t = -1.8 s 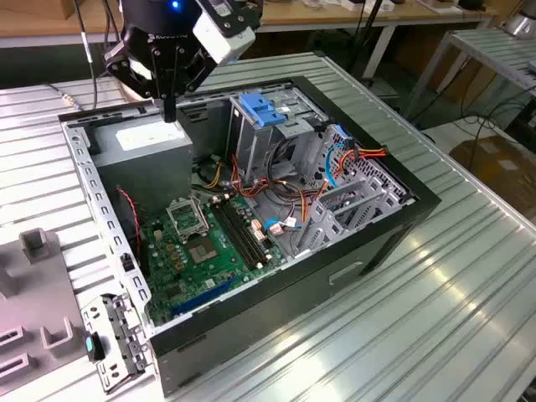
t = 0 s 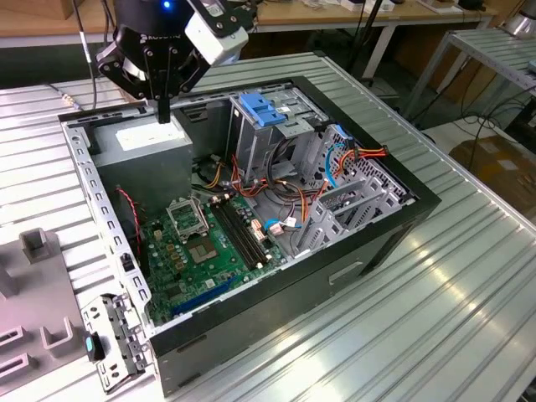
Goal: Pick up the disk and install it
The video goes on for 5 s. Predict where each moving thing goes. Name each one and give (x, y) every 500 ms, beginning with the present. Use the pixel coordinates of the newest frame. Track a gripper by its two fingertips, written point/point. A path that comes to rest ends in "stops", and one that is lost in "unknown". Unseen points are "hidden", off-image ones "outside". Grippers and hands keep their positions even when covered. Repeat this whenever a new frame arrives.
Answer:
gripper: (163, 120)/(163, 120) (162, 120)/(161, 120) (160, 121)/(159, 121) (158, 121)/(157, 121) (156, 122)/(156, 122) (154, 122)/(154, 122) (153, 122)/(152, 122) (151, 123)/(151, 123) (149, 123)/(149, 123) stops

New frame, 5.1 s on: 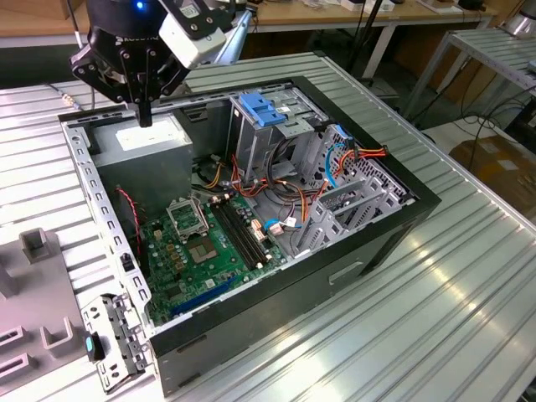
gripper: (145, 124)/(145, 124) (144, 124)/(143, 124) (141, 125)/(140, 125) (139, 125)/(138, 125) (136, 126)/(136, 126) (134, 126)/(134, 126) (132, 127)/(132, 127) (130, 127)/(129, 127) (127, 128)/(127, 128) (125, 128)/(124, 128) (122, 129)/(121, 129)

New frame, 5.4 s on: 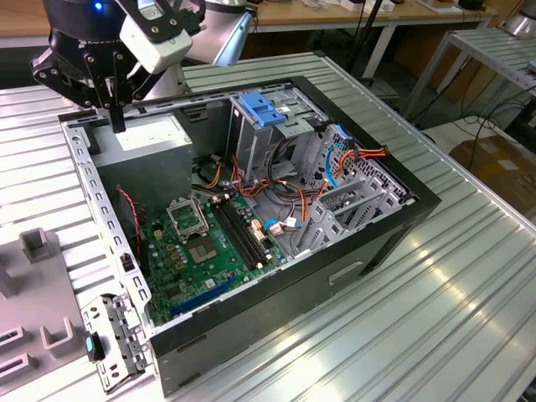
gripper: (118, 129)/(118, 129) (116, 130)/(115, 130) (113, 131)/(112, 131) (110, 131)/(109, 131) (107, 132)/(107, 132) (103, 133)/(102, 133) (100, 133)/(99, 133) (96, 134)/(96, 134) (92, 135)/(92, 135) (89, 135)/(89, 136) (86, 136)/(85, 136)

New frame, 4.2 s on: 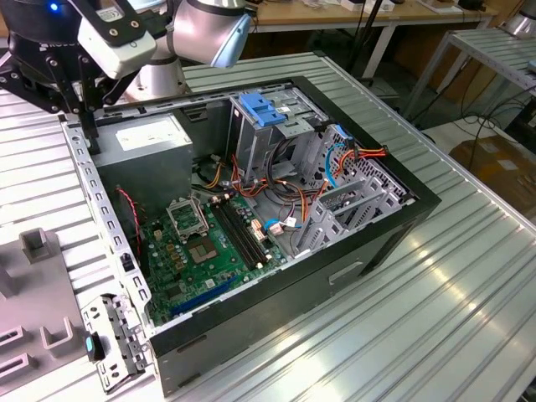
gripper: (91, 135)/(91, 135) (88, 136)/(87, 136) (84, 137)/(83, 137) (79, 138)/(79, 138) (69, 140)/(68, 140) (56, 140)/(56, 140) (42, 140)/(42, 140) (26, 142)/(25, 142) (12, 144)/(11, 144) outside outside

